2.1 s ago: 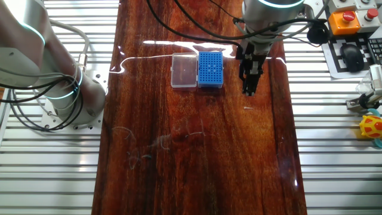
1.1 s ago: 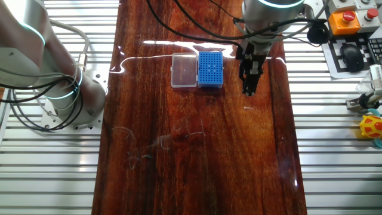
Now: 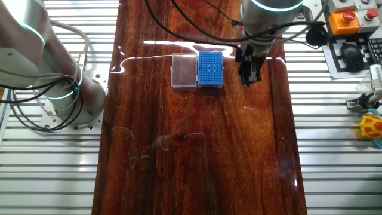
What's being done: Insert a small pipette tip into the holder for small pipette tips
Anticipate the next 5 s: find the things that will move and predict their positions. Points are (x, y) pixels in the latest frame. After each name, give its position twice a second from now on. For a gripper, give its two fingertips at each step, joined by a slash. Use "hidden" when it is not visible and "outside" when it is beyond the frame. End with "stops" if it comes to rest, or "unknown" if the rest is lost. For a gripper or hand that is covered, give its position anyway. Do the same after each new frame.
gripper: (243, 72)/(244, 85) (243, 79)/(243, 79) (243, 79)/(243, 79) (243, 79)/(243, 79) (243, 79)/(243, 79) (243, 82)/(243, 82) (242, 84)/(242, 84) (241, 83)/(241, 83) (242, 83)/(242, 83) (254, 97)/(254, 97) (255, 101)/(255, 101)

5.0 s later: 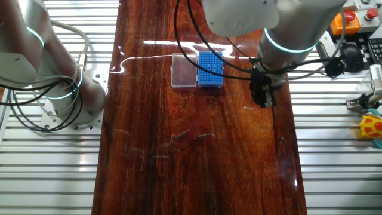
gripper: (255, 101)/(255, 101) (255, 100)/(255, 100) (256, 101)/(256, 101) (254, 100)/(254, 100) (242, 100)/(242, 100) (242, 100)/(242, 100) (243, 102)/(243, 104) (245, 106)/(245, 111) (245, 105)/(245, 111) (246, 105)/(246, 111) (248, 102)/(247, 108)

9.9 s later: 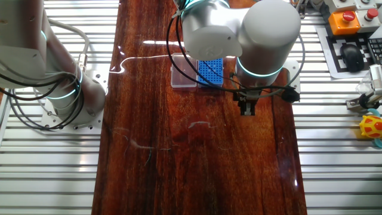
gripper: (244, 109)/(244, 109) (244, 106)/(244, 112) (244, 108)/(244, 110) (244, 108)/(244, 109) (240, 103)/(240, 104) (240, 103)/(240, 104) (237, 102)/(237, 102) (217, 92)/(217, 93) (214, 91)/(215, 91) (214, 88)/(215, 88) (215, 85)/(215, 85)

